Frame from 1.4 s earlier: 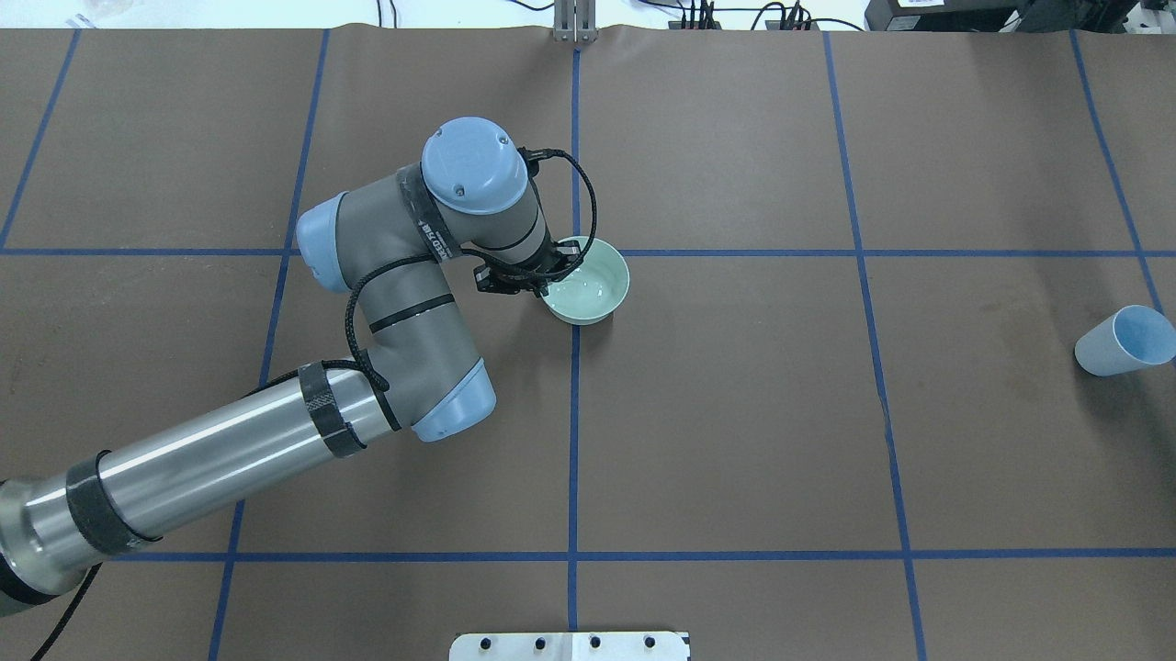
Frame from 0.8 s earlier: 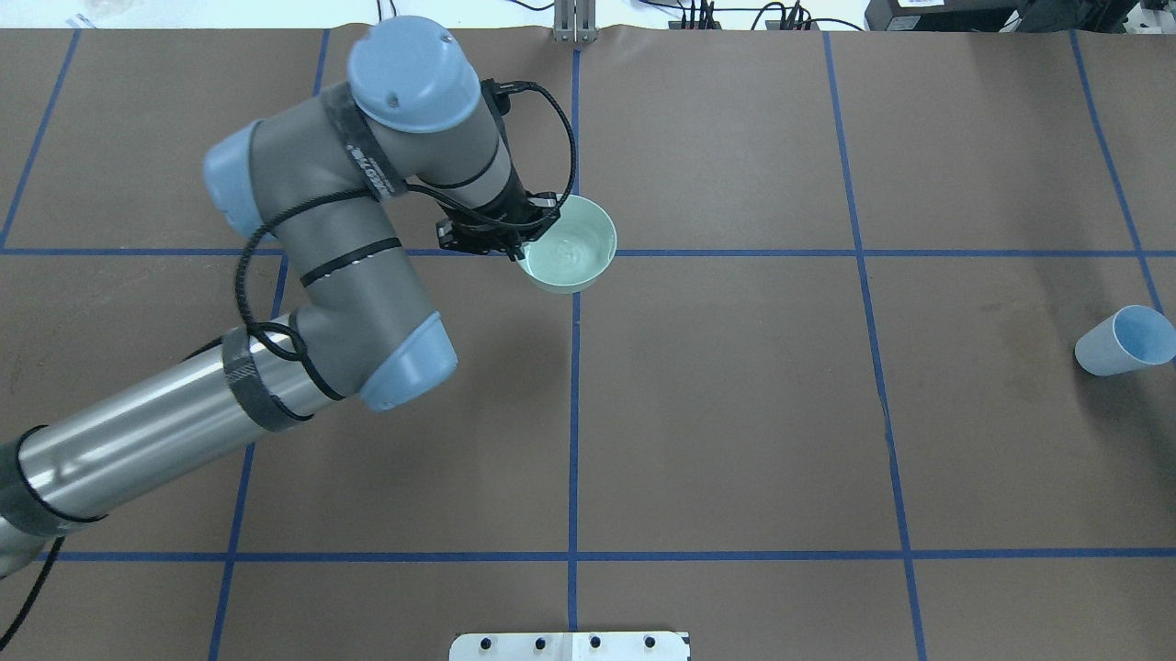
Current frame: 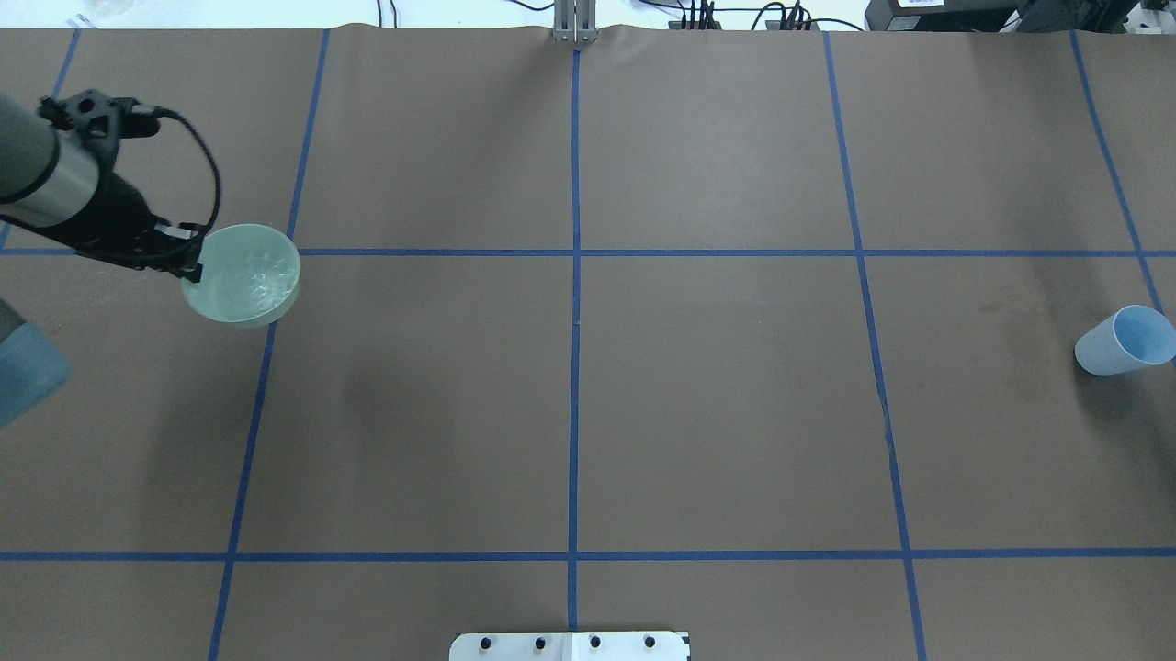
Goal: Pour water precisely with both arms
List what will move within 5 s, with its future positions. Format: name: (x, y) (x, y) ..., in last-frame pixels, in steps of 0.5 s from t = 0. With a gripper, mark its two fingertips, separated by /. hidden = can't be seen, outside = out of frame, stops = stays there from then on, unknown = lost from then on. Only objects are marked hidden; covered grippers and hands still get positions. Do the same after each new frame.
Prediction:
pale green bowl: (242, 275) (165, 327) (134, 353) stops
robot's left gripper: (201, 275)/(203, 275) (114, 333)/(115, 333) (93, 352)/(94, 352) (64, 346)/(105, 346) (6, 289)/(72, 290) outside outside outside outside outside outside

